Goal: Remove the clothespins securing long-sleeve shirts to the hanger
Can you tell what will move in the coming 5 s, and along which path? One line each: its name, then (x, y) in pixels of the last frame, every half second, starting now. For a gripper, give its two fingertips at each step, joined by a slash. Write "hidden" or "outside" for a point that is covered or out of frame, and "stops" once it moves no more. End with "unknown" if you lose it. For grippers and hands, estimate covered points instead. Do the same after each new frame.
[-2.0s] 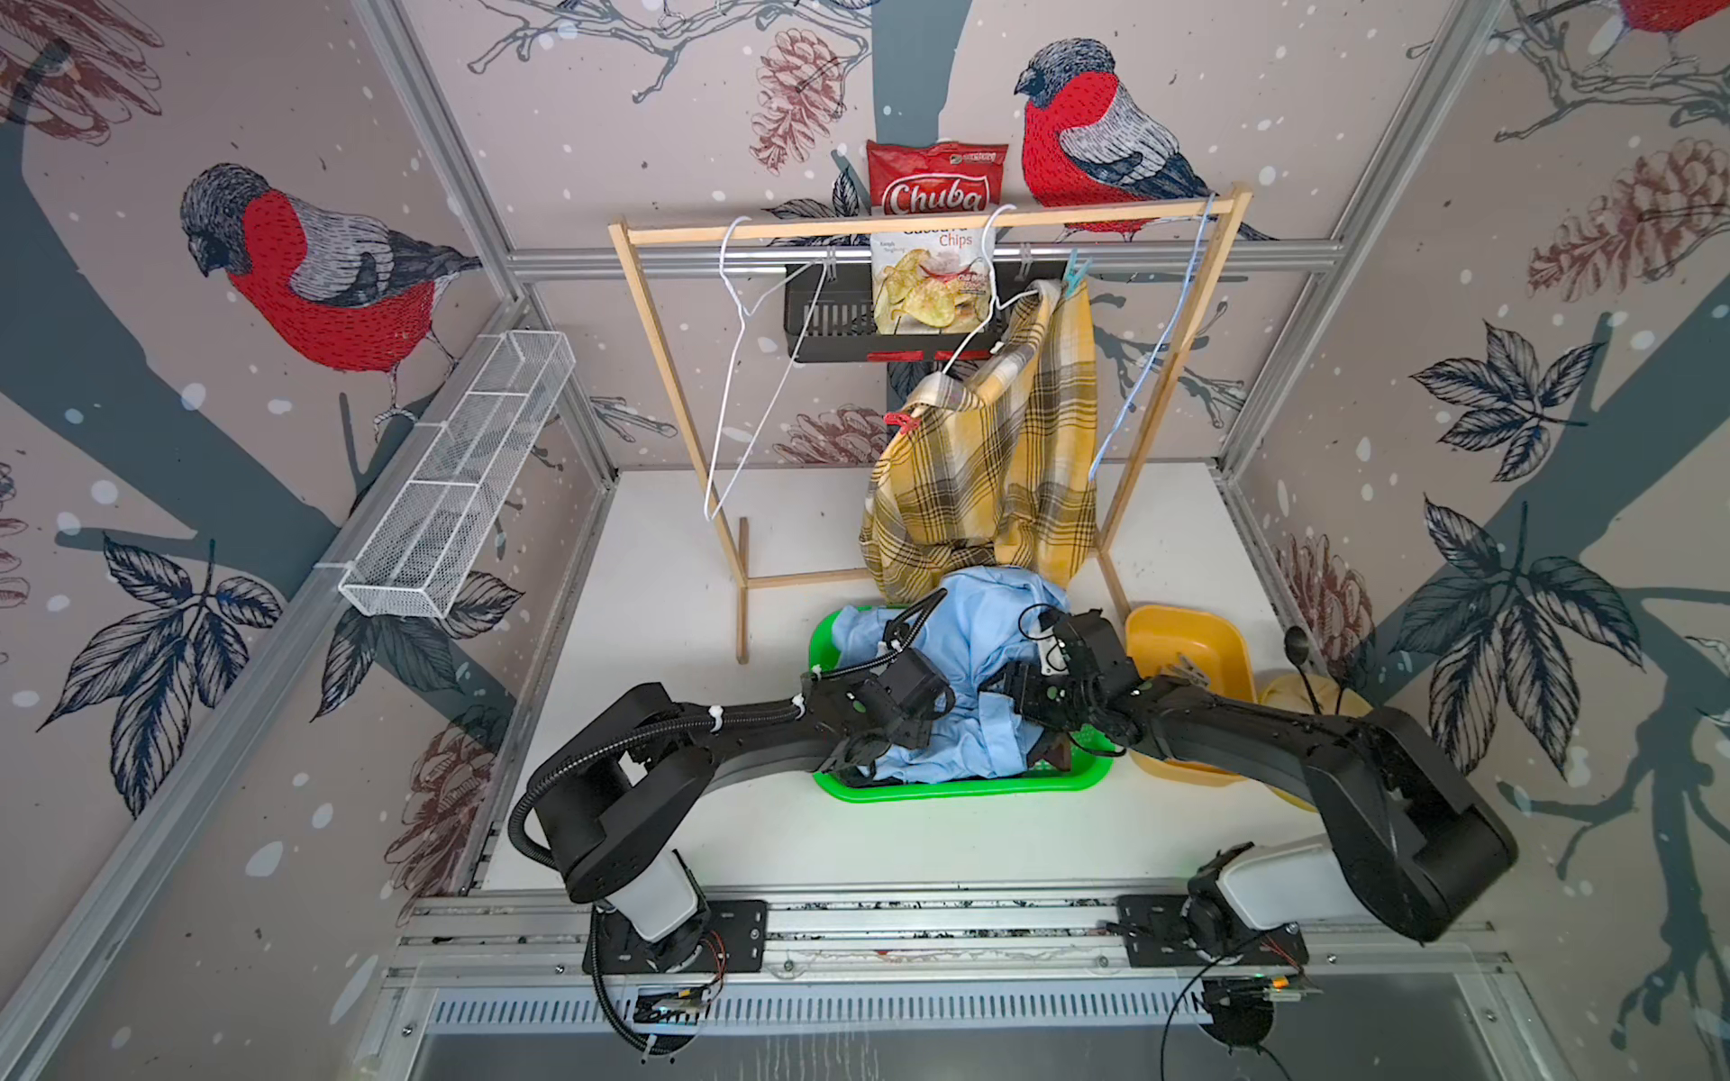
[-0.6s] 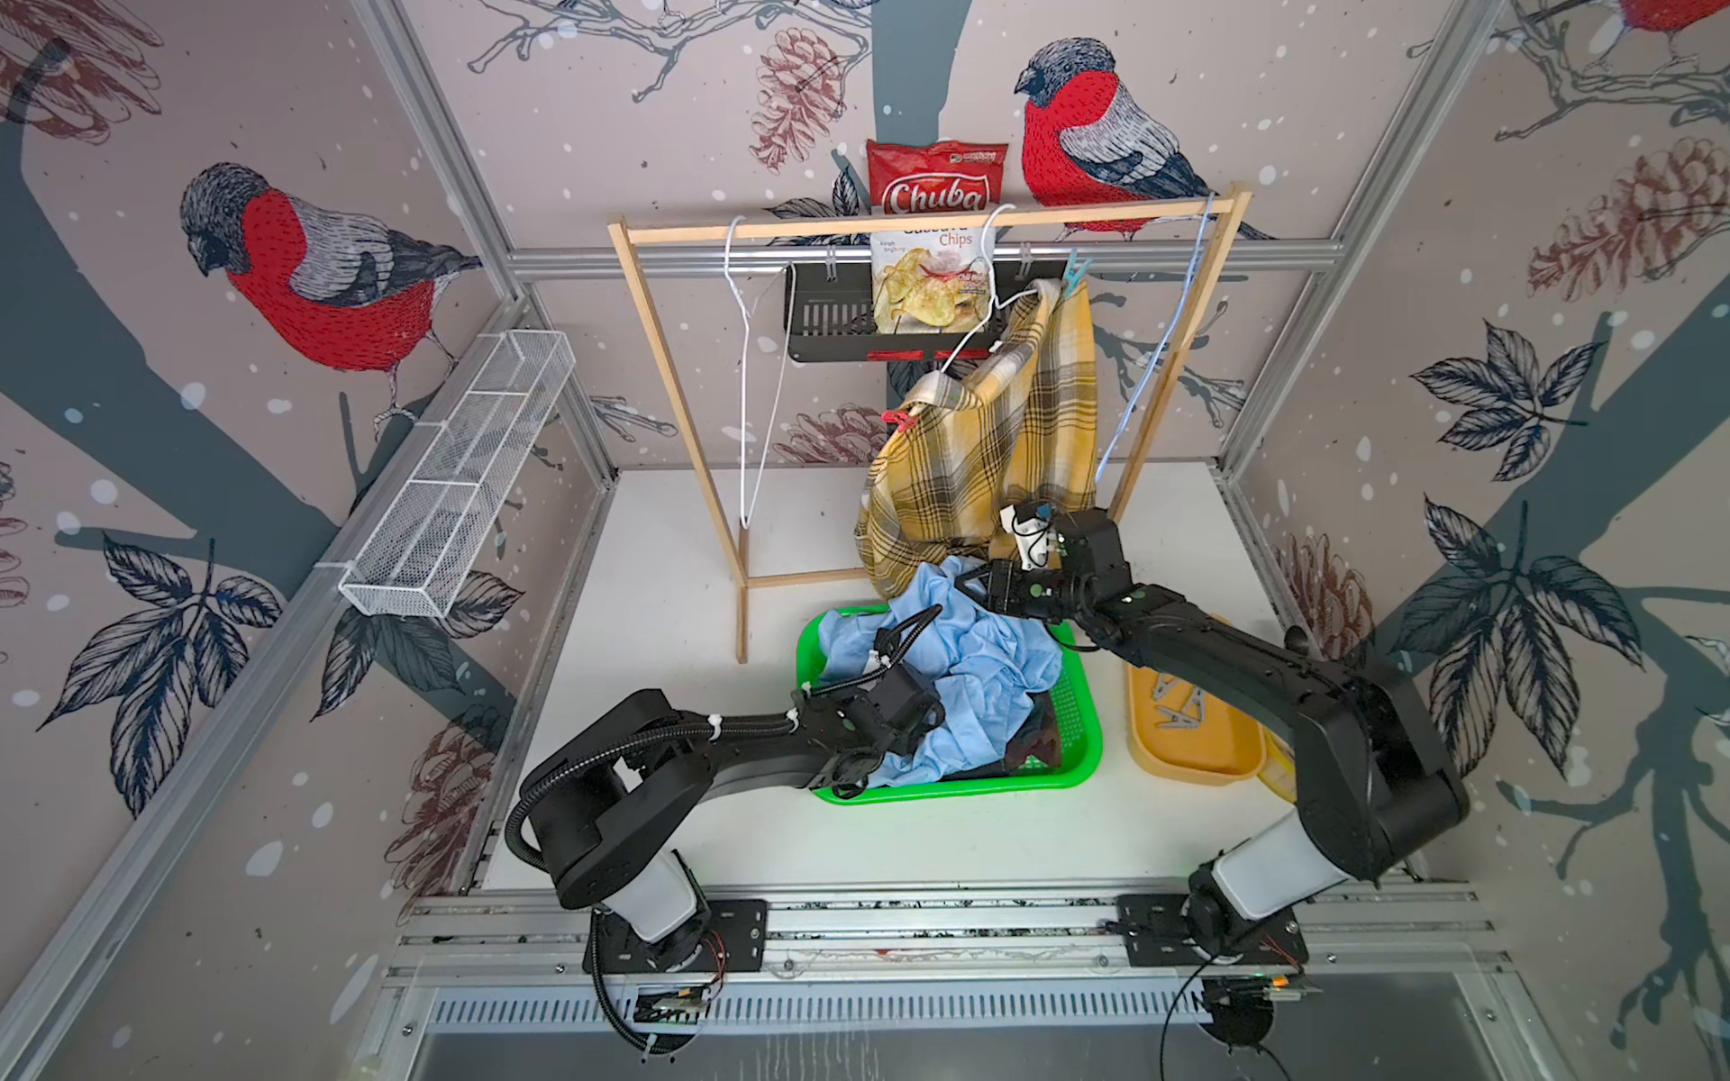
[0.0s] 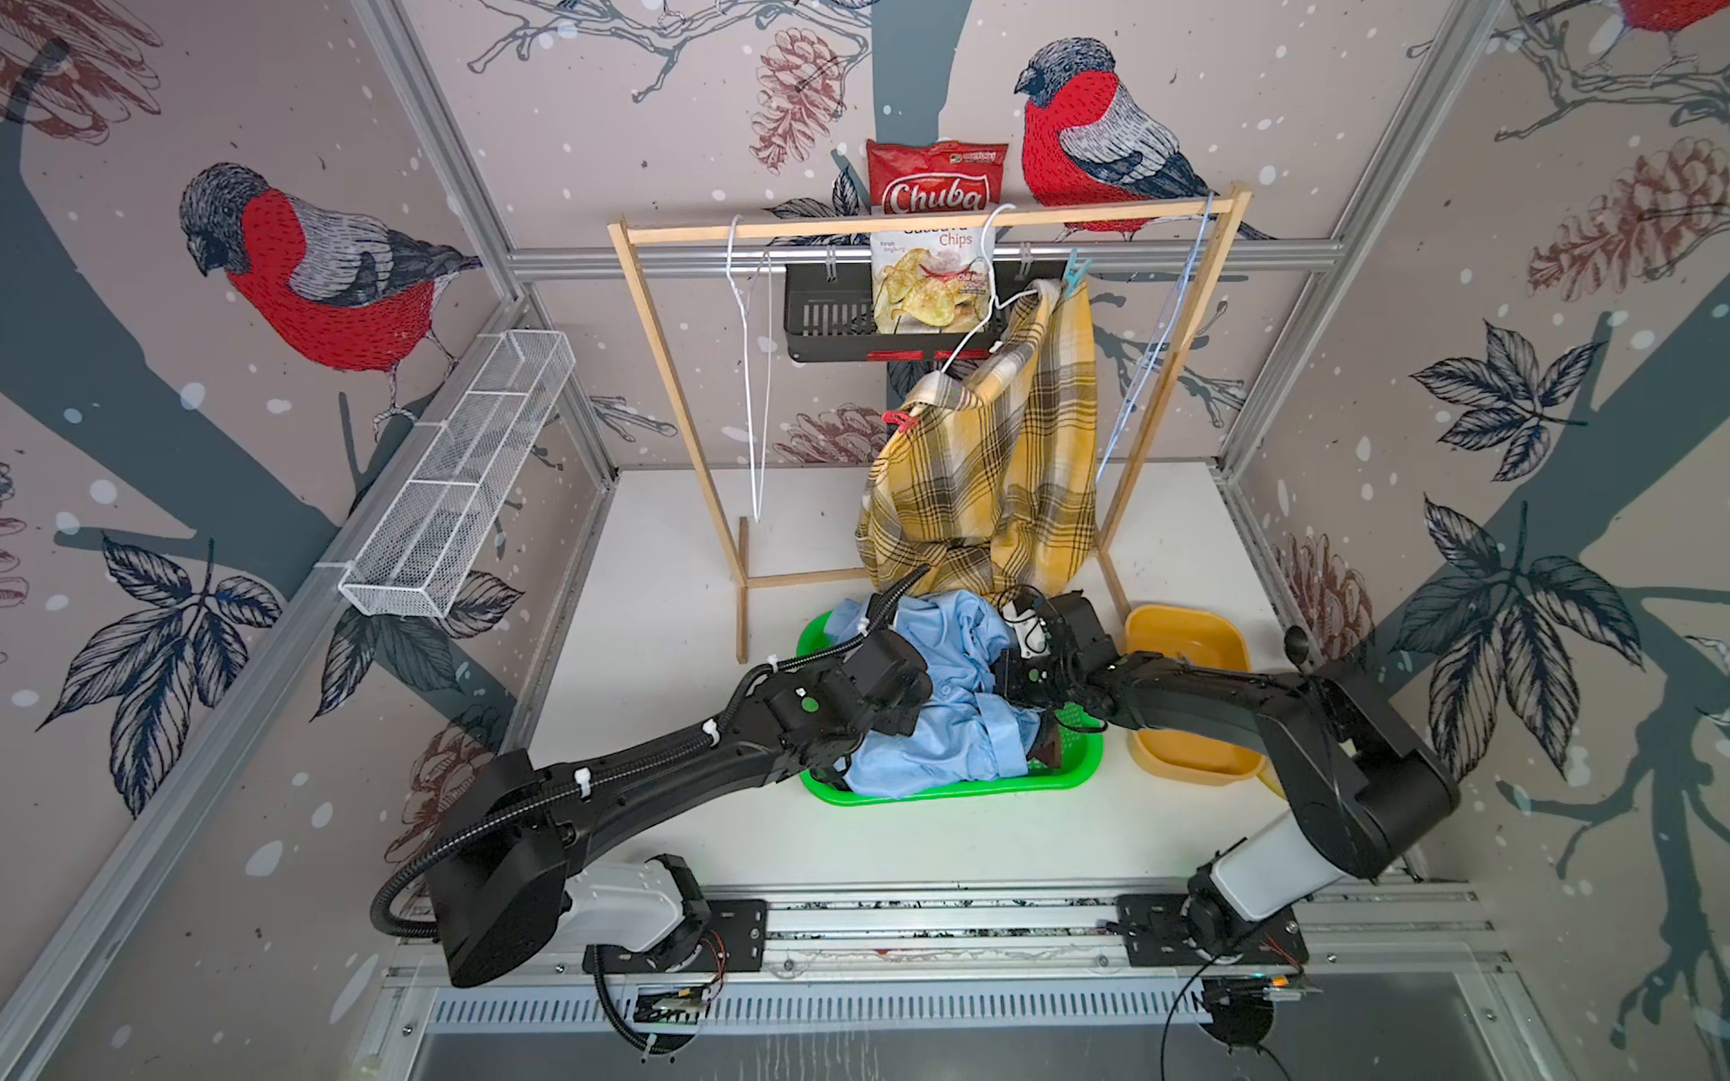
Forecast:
light blue shirt: (935, 697) (938, 705) (950, 719) stops
robot's left gripper: (844, 665)/(909, 685) (889, 588)/(954, 604) (887, 660)/(943, 675) (883, 693)/(938, 706) (891, 687)/(948, 700) (892, 685)/(949, 699) (892, 669)/(954, 690) (853, 553)/(918, 587) (843, 456)/(901, 487) (850, 423)/(896, 454) (893, 427)/(913, 444)
robot's right gripper: (976, 683)/(979, 683) (982, 686)/(987, 686) (990, 677)/(1018, 682) (1033, 621)/(1072, 633) (1001, 651)/(1024, 651) (1012, 729)/(1024, 730) (986, 728)/(1000, 731) (977, 679)/(1014, 686) (1004, 641)/(1042, 650) (1020, 635)/(1058, 644) (1020, 639)/(1058, 649)

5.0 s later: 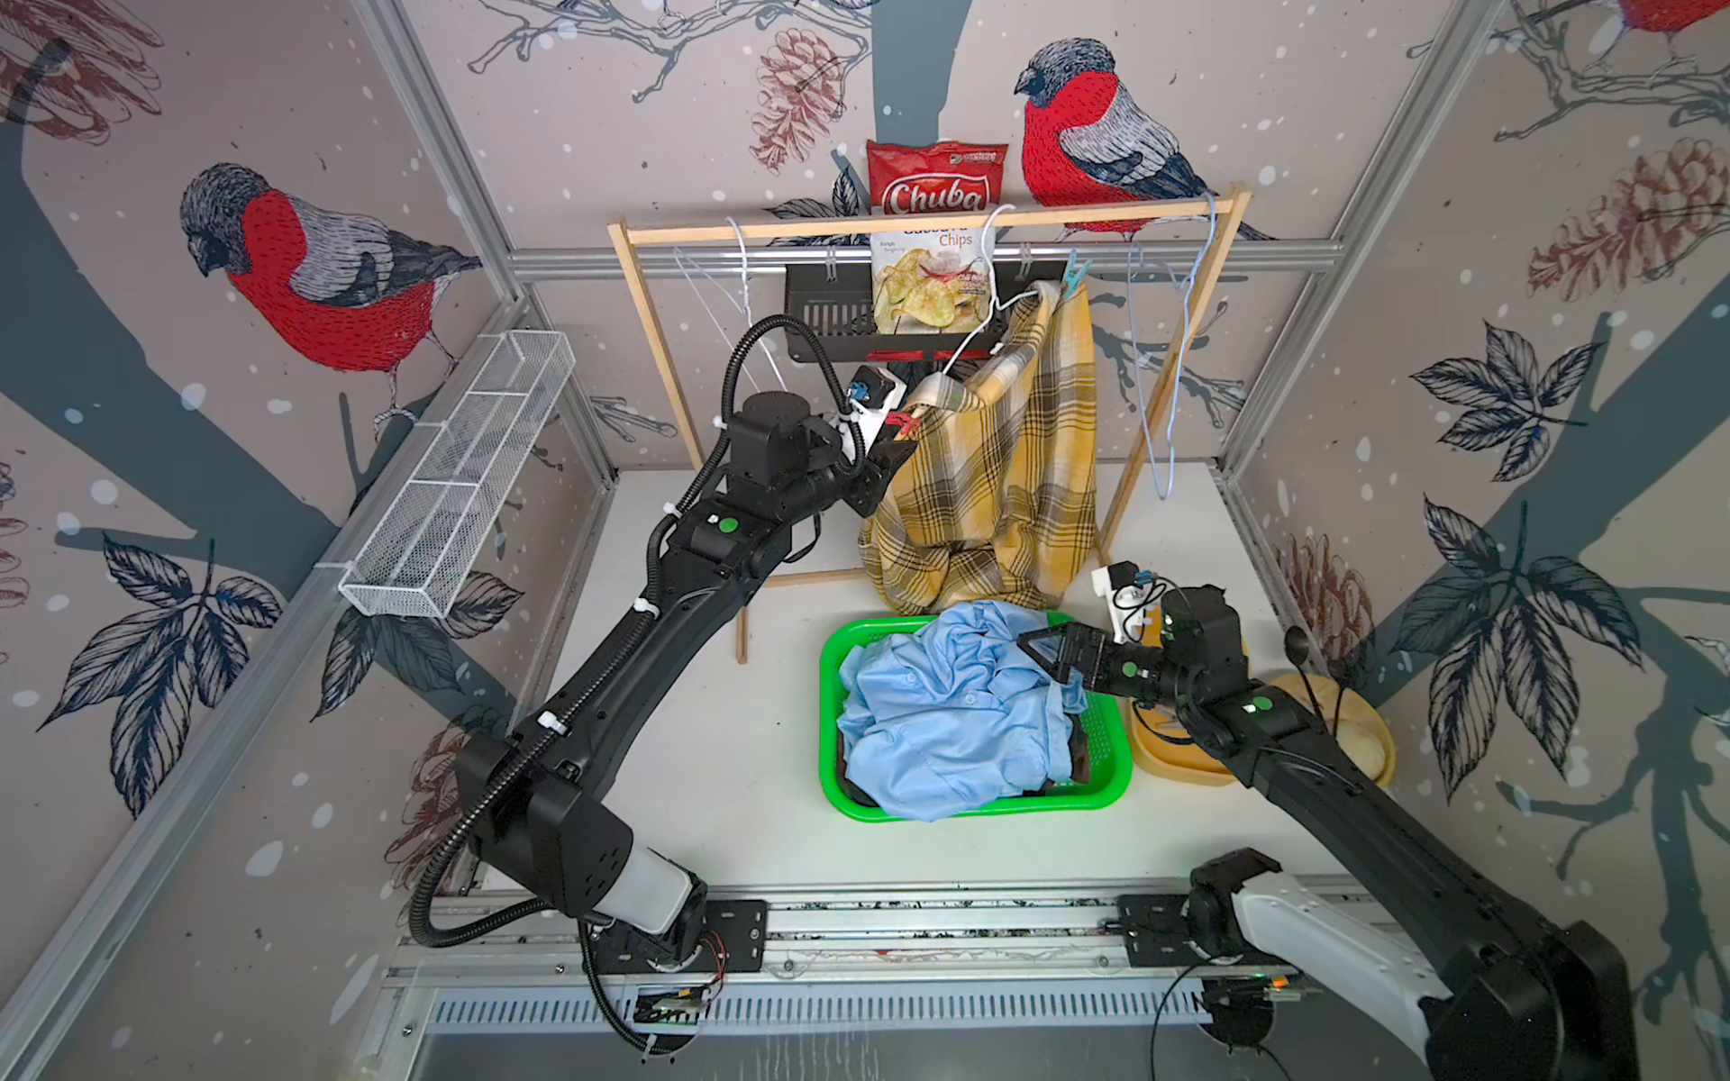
yellow plaid shirt: (989, 473) (998, 476) (1006, 462) (996, 454) (982, 445) (960, 427) (952, 398) (927, 395) (946, 482) (957, 551) (953, 570)
white wire hanger: (989, 330) (1003, 330) (1008, 303) (1001, 291) (983, 286) (927, 273) (852, 271) (770, 278) (851, 337) (909, 391) (922, 402)
red clothespin: (900, 419) (903, 416) (905, 392) (890, 394) (855, 404) (762, 427) (652, 487) (543, 554) (641, 544) (724, 540) (761, 525)
teal clothespin: (1073, 273) (1098, 286) (1111, 262) (1105, 251) (1100, 249) (1076, 216) (1076, 164) (1071, 130) (1079, 238) (1077, 330) (1062, 356)
robot's left gripper: (893, 427)/(913, 444) (906, 428)/(908, 430) (907, 406)/(909, 407) (893, 401)/(895, 402) (872, 414)/(874, 416) (782, 439)/(785, 441) (692, 491)/(695, 494) (604, 538)/(607, 541) (648, 536)/(651, 539) (755, 549)/(757, 551) (784, 534)/(787, 536)
robot's right gripper: (1020, 639)/(1058, 649) (1019, 636)/(1057, 646) (1004, 622)/(1043, 628) (936, 634)/(979, 626) (813, 607)/(861, 585) (821, 500)/(880, 483) (834, 439)/(906, 421) (837, 422)/(923, 401) (845, 494)/(925, 472) (885, 589)/(952, 571) (905, 711)/(955, 681)

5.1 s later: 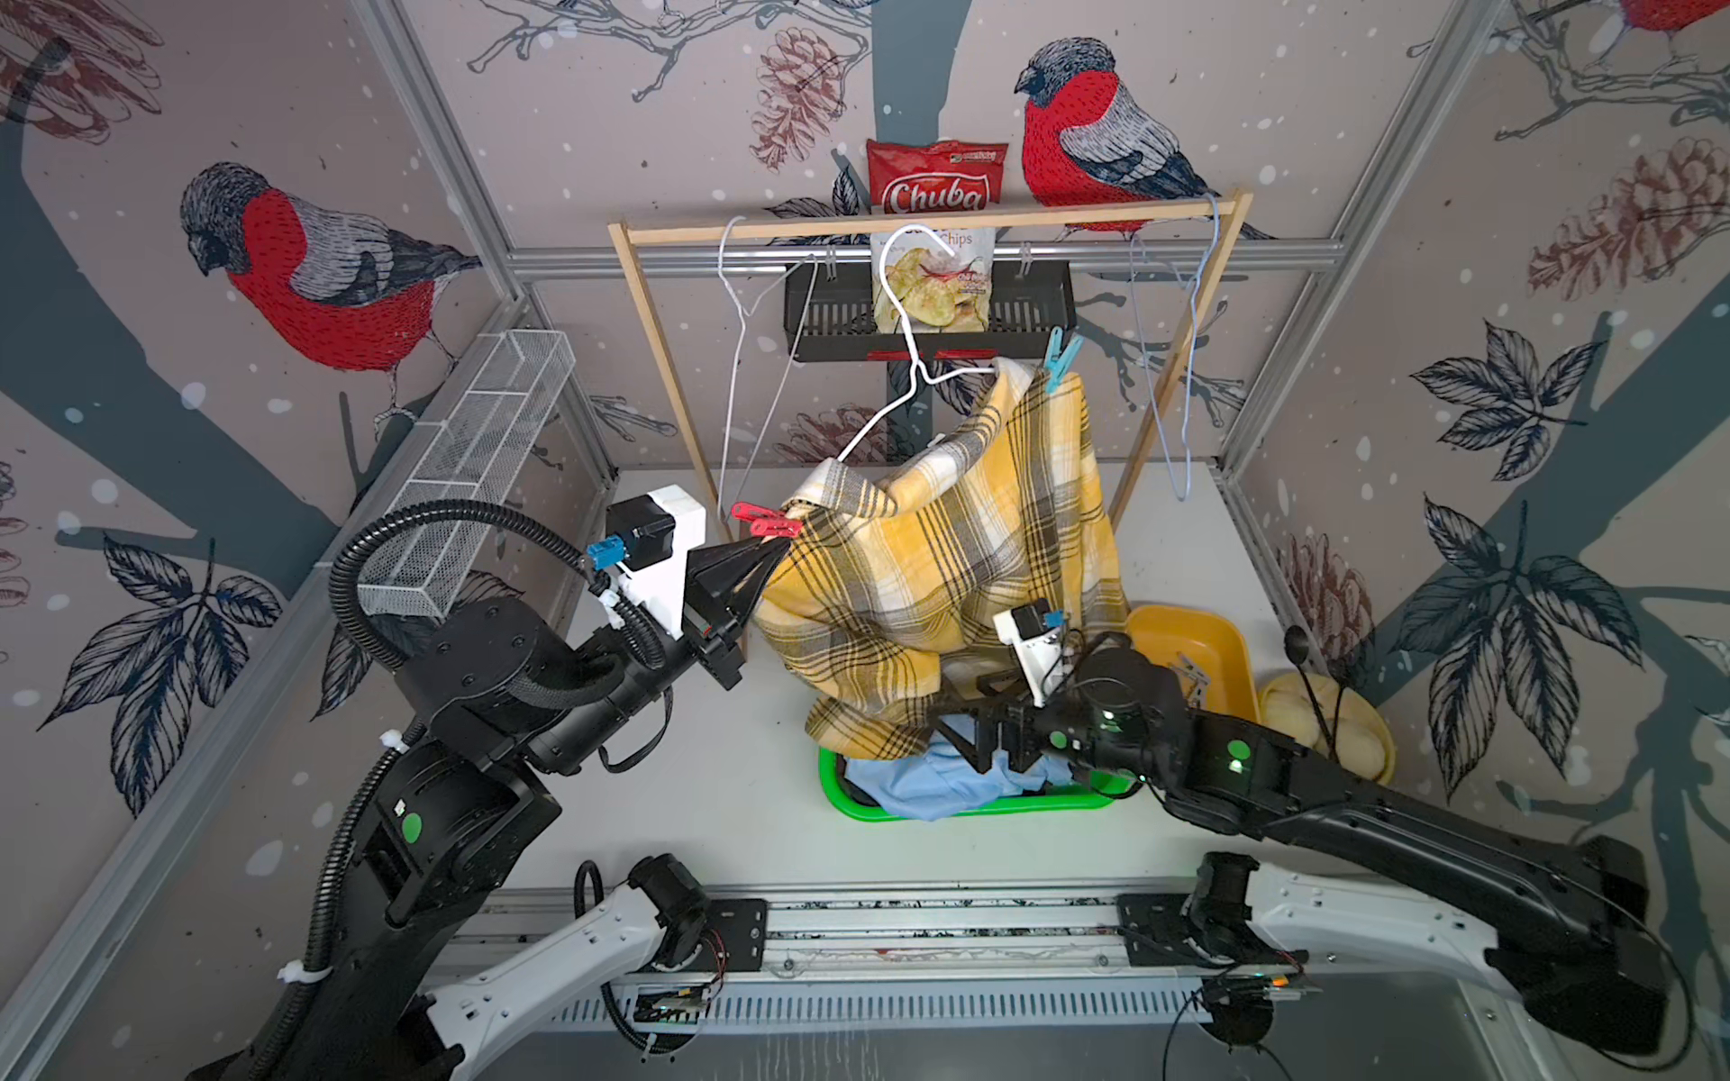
yellow plaid shirt: (951, 573) (957, 584) (951, 586) (951, 632) (951, 665) (960, 665) stops
white wire hanger: (925, 403) (933, 411) (933, 413) (968, 486) (973, 546) (1000, 554) (1031, 619) (1062, 684) (1069, 702) stops
red clothespin: (768, 522) (776, 524) (762, 535) (811, 581) (843, 616) (889, 613) (927, 684) (965, 754) hidden hidden hidden
teal clothespin: (1060, 359) (1062, 378) (1084, 381) (1106, 476) (1073, 540) (1078, 540) (1089, 577) (1100, 613) stops
robot's left gripper: (786, 533)/(789, 535) (795, 538)/(797, 540) (783, 548)/(785, 550) (822, 594)/(824, 596) (851, 630)/(853, 632) (888, 621)/(890, 623) (928, 683)/(930, 685) (950, 746)/(951, 748) (964, 769)/(965, 771) (970, 778)/(971, 780) (972, 781)/(973, 784)
robot's right gripper: (929, 713)/(976, 684) (1115, 573)/(1169, 603) (1085, 583)/(1135, 616) (1005, 640)/(1051, 663) (1075, 623)/(1121, 657) (1112, 601)/(1160, 640) (1153, 584)/(1188, 629) (1143, 602)/(1165, 646) (1109, 597)/(1124, 634) (1103, 594)/(1111, 618) (1102, 598)/(1106, 614)

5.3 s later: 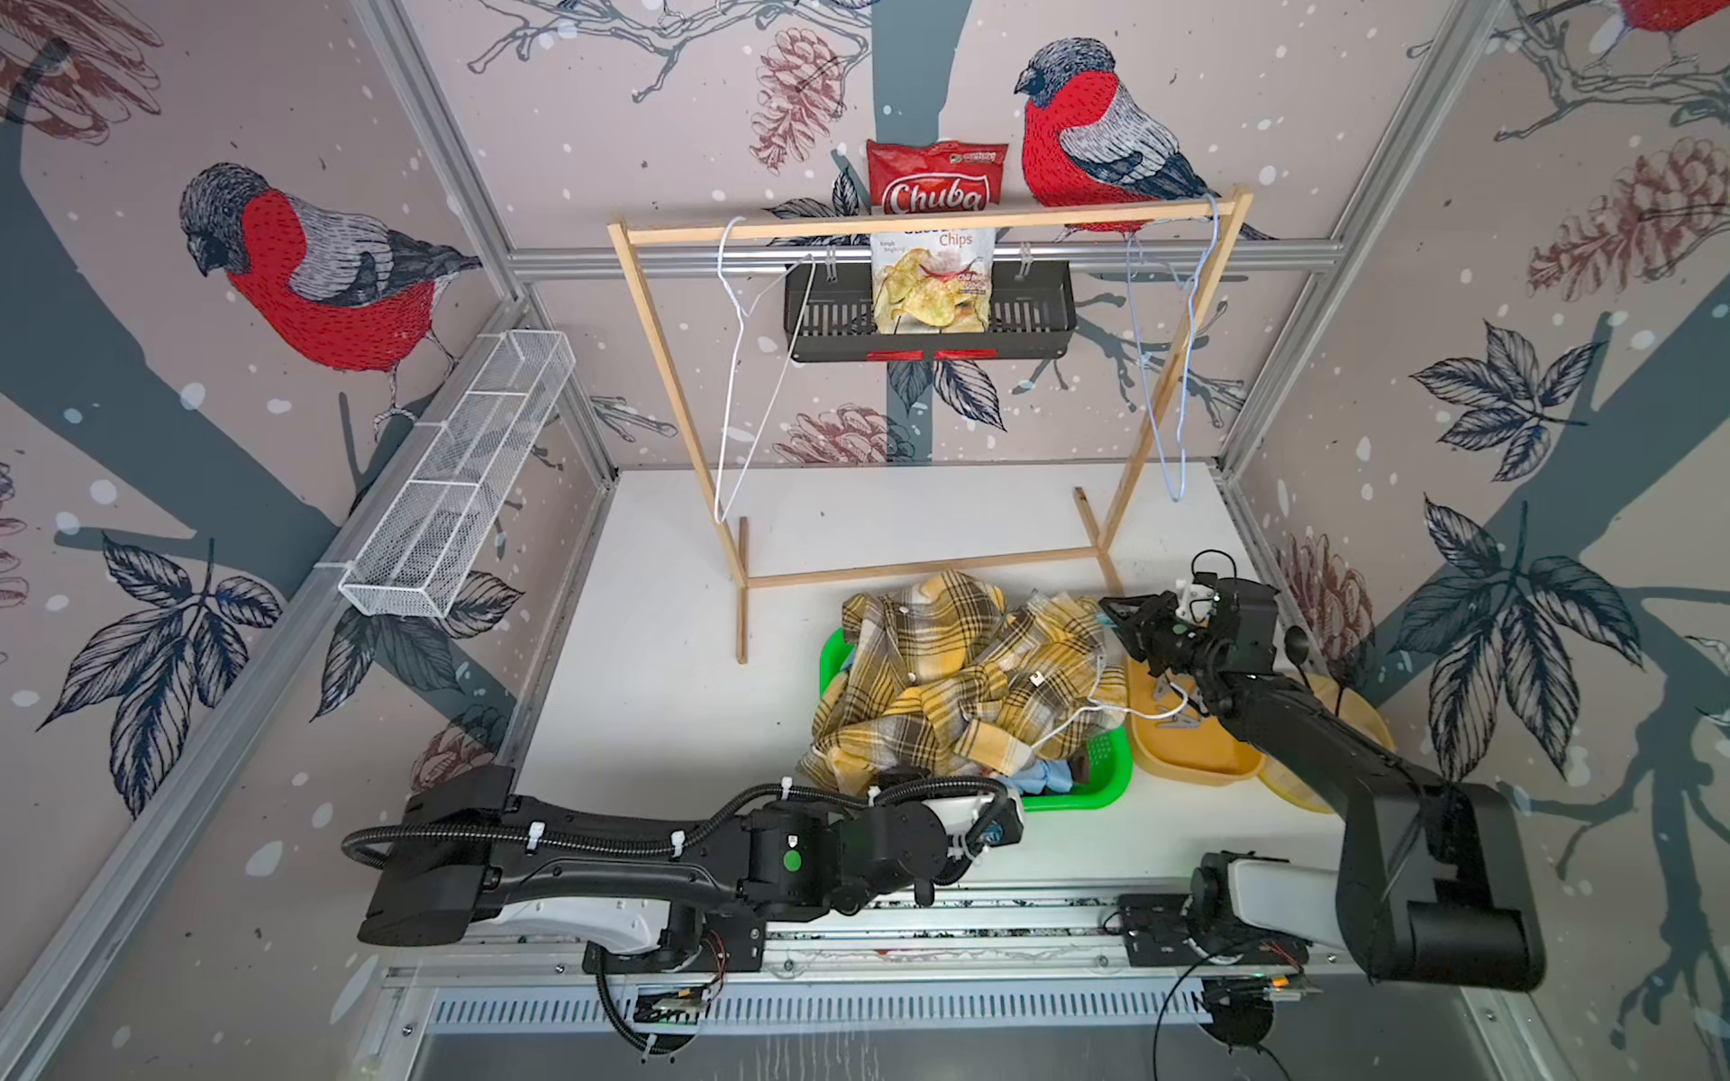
light blue shirt: (957, 713) (957, 713) (957, 713) (960, 713) (965, 711) (965, 711) (964, 710) (957, 705) (943, 692) stops
green plastic basket: (976, 713) (976, 713) (976, 713) (978, 713) (981, 711) (981, 711) (979, 710) (972, 707) (957, 697) (946, 684) (944, 684)
yellow plaid shirt: (965, 676) (965, 675) (965, 674) (968, 673) (973, 675) (974, 683) (976, 690) (964, 691) (940, 677) (930, 658) (930, 655)
white wire hanger: (1073, 711) (1076, 706) (1079, 700) (1085, 704) (1093, 718) (1095, 727) (1091, 725) (1074, 705) (1042, 665) (1023, 640) (1020, 640)
red clothespin: hidden hidden hidden hidden hidden (1014, 816) (1016, 814) (1020, 804) (1014, 775) (1004, 747) (1005, 750)
teal clothespin: (1108, 619) hidden hidden hidden (1141, 711) (1141, 711) (1141, 711) hidden (1141, 711) (1141, 711) hidden
robot's left gripper: (973, 783)/(974, 786) (976, 787)/(977, 789) (976, 779)/(977, 782) (995, 765)/(997, 768) (994, 753)/(1014, 807) (975, 721)/(1011, 797) (980, 627)/(1028, 677) (948, 678)/(993, 722) (919, 673)/(968, 710) (900, 658)/(951, 686) (919, 632)/(971, 673)
robot's right gripper: (1101, 601)/(1104, 612) (1113, 602)/(1115, 610) (1185, 625)/(1187, 633) (1189, 625)/(1208, 673) (1198, 637)/(1230, 689) (1182, 639)/(1212, 690) (1092, 668)/(1121, 688) (1080, 642)/(1084, 644) (1043, 579)/(1046, 580) (1017, 563)/(1066, 577) (1033, 652)/(1076, 662)

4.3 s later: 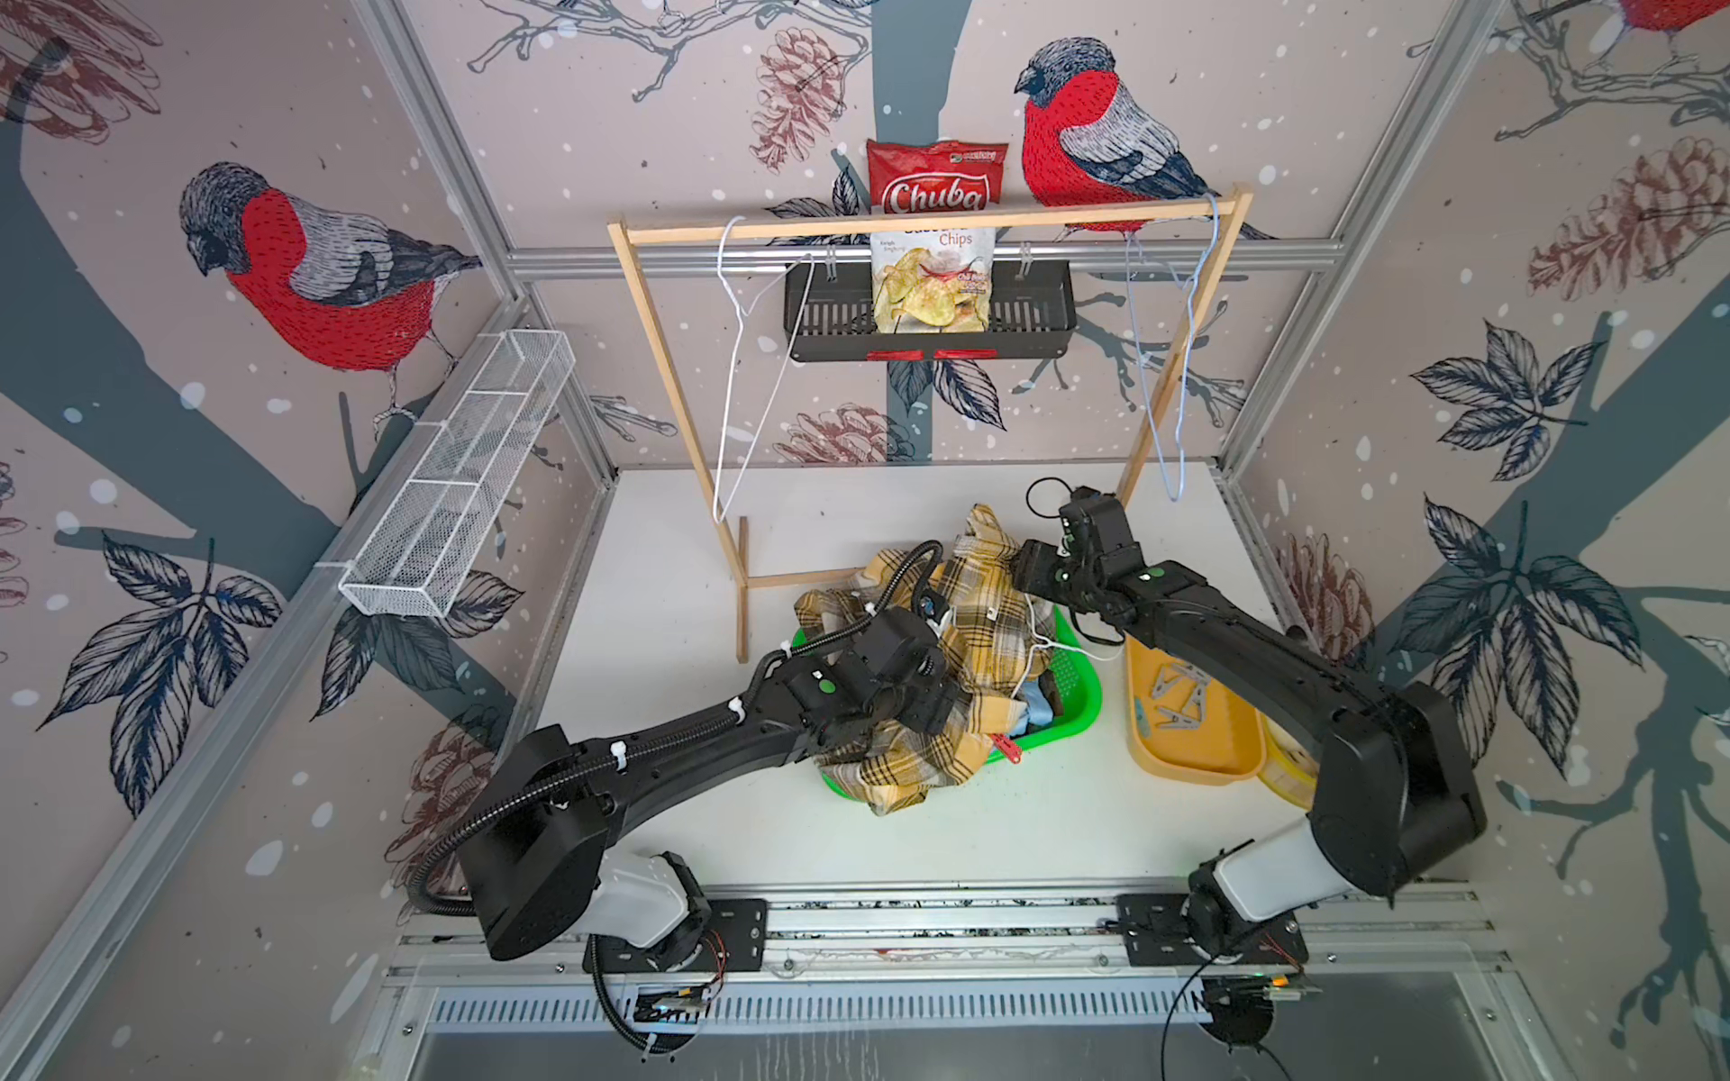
robot's left gripper: (904, 662)/(954, 692) (895, 634)/(948, 663) (943, 702)/(981, 771) (942, 740)/(957, 781) (971, 739)/(973, 742) (961, 704)/(964, 707) stops
robot's right gripper: (1010, 563)/(1050, 575) (1035, 612)/(1081, 624) (1035, 667)/(1077, 678) (1038, 671)/(1080, 683) (1035, 680)/(1078, 693) (1017, 713)/(1041, 730) (997, 716)/(1010, 736) (1002, 707)/(1004, 721) (1001, 712)/(1005, 726) stops

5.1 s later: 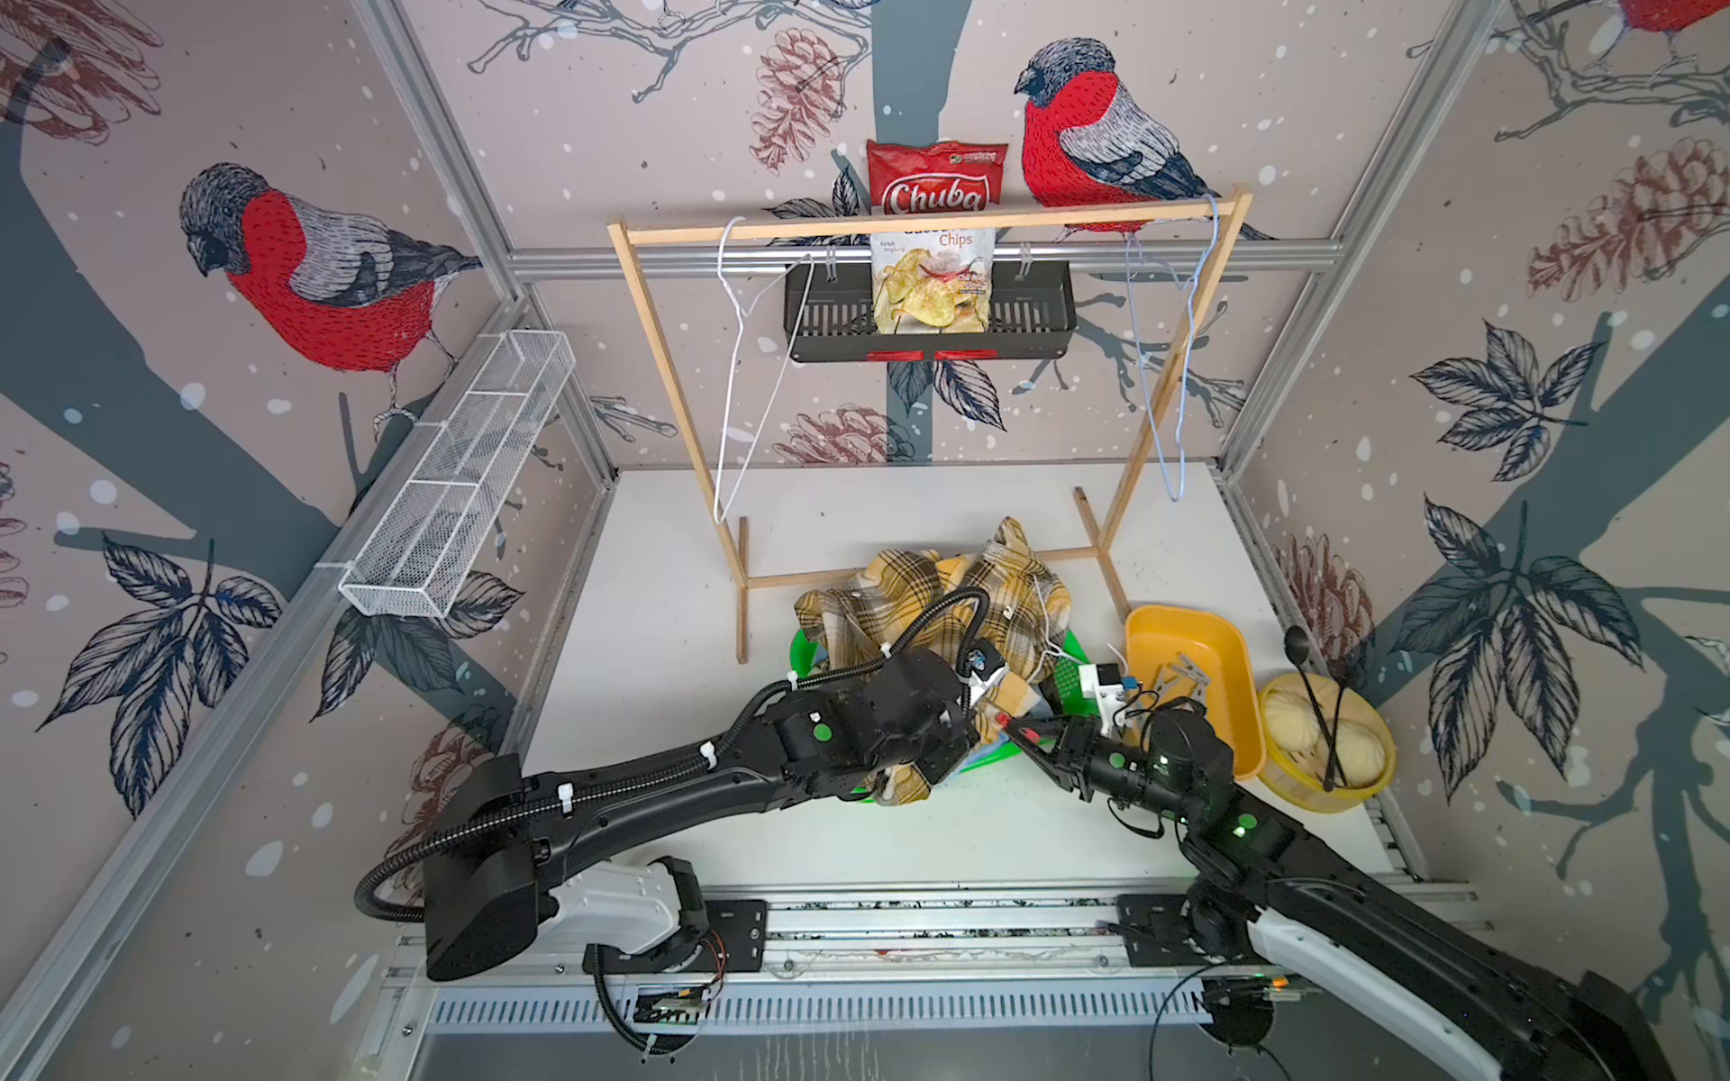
white wire hanger: (1030, 640) (1032, 640) (1033, 640) (1033, 640) (1033, 640) (1033, 640) (1030, 639) (1025, 635) (1021, 629) (1018, 619) (1015, 605)
red clothespin: (1022, 738) (1108, 696) (1160, 670) hidden (1168, 722) hidden hidden hidden hidden hidden hidden
robot's left gripper: (969, 711)/(971, 714) (962, 705)/(964, 708) (960, 702)/(962, 705) (961, 707)/(964, 710) (959, 706)/(962, 709) (959, 708)/(962, 711) (963, 711)/(965, 714) (965, 714)/(967, 716) (970, 727)/(971, 730) (967, 739)/(969, 741) (974, 754)/(975, 756)
robot's right gripper: (1008, 726)/(1011, 733) (1045, 706)/(1048, 712) (1196, 666)/(1203, 678) (1193, 679)/(1218, 720) (1120, 674)/(1140, 693) (1058, 677)/(1071, 691) (1062, 648)/(1071, 663) (1042, 650)/(1051, 666) (1053, 635)/(1061, 653) (1061, 617)/(1067, 633) (1062, 584)/(1062, 586)

